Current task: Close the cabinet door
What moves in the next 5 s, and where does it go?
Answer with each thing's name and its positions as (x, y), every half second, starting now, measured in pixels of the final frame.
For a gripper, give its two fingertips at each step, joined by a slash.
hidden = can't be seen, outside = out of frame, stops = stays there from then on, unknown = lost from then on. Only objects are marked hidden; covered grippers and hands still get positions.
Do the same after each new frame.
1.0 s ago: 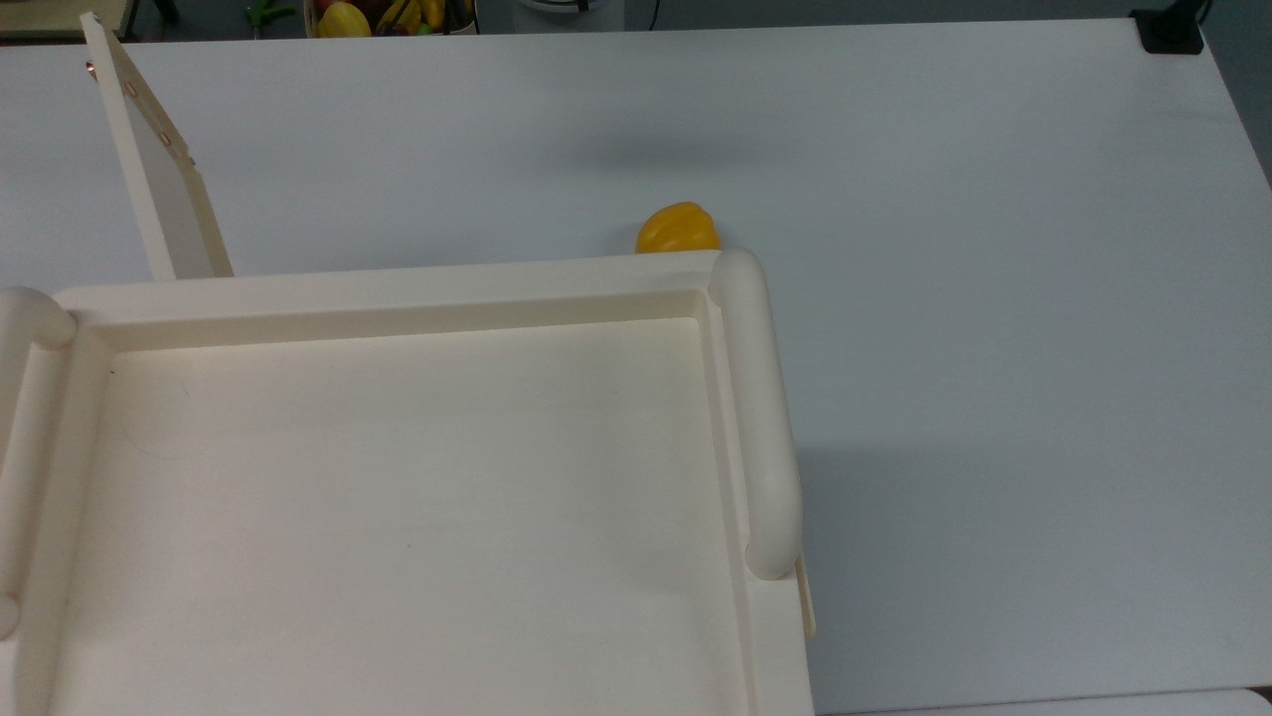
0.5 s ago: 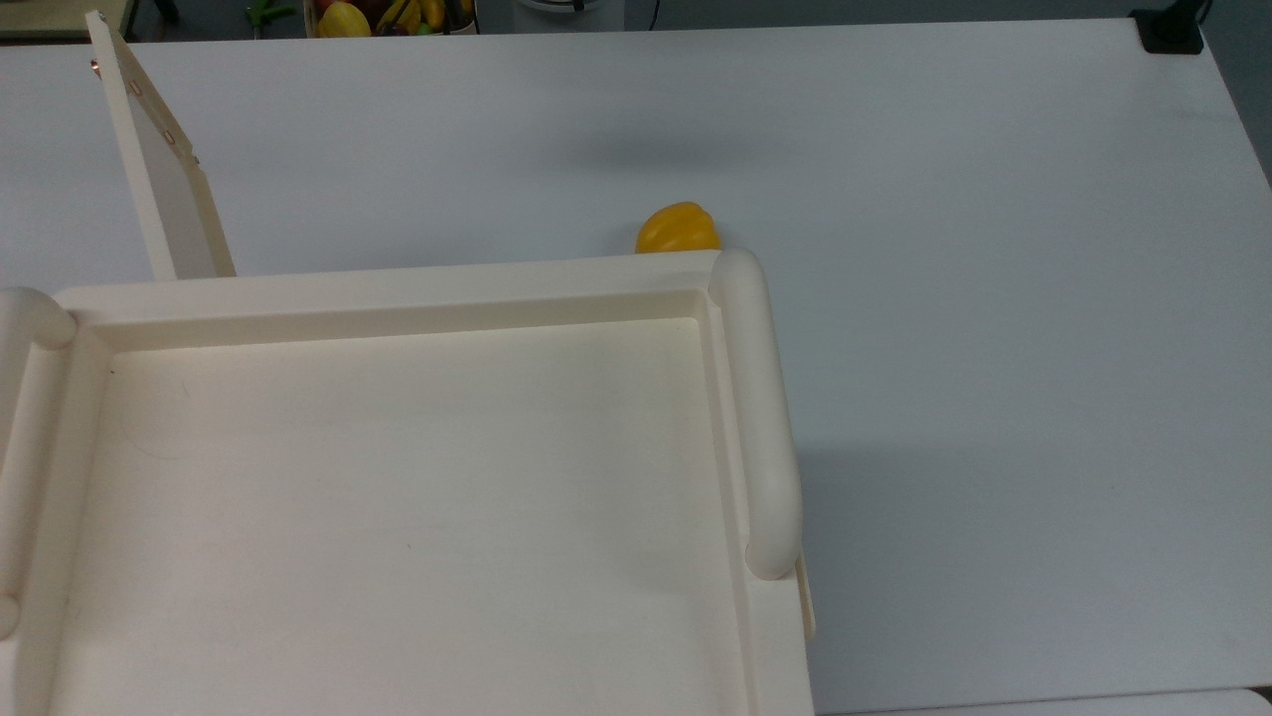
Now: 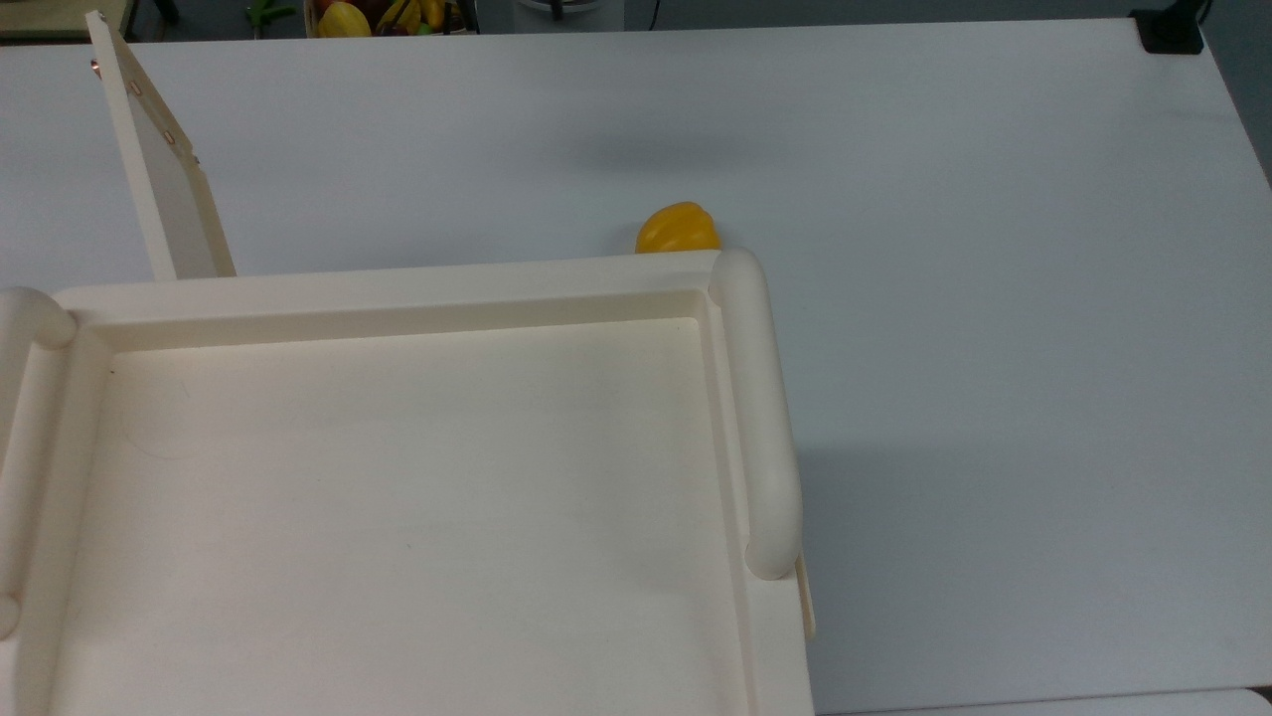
cream cabinet door: (173, 205) (173, 205) (173, 205) (173, 205) (173, 205) (228, 209) (300, 211) (378, 239) hidden hidden hidden
gripper: (479, 32)/(564, 21) (449, 24)/(449, 24) (286, 6)/(287, 5) (100, 71)/(101, 71) (42, 149)/(43, 149) (122, 190)/(122, 190) (260, 234)/(260, 234) (362, 285)/(363, 285) (400, 355)/(402, 355) (393, 397)/(394, 397) (390, 395)/(391, 395)

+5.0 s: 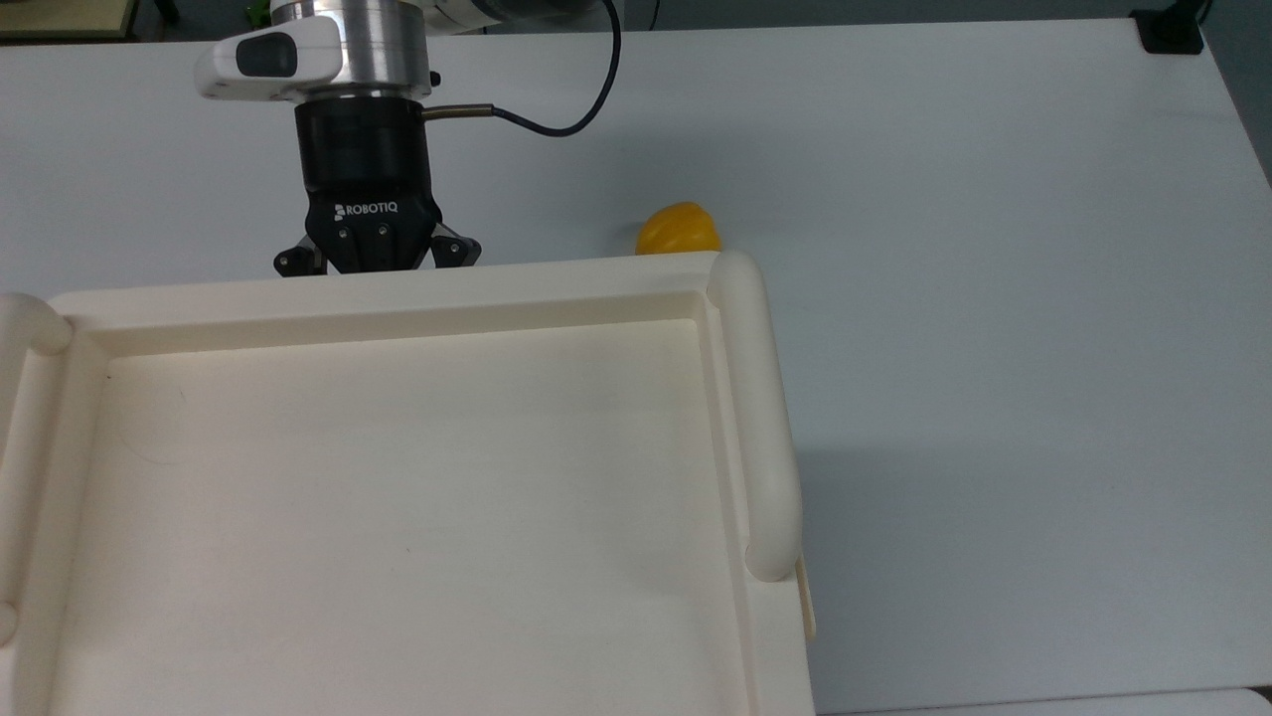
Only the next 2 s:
gripper: (390, 397)/(391, 397) (413, 277)/(435, 273) (346, 81)/(429, 78) outside (506, 9)/(622, 2)

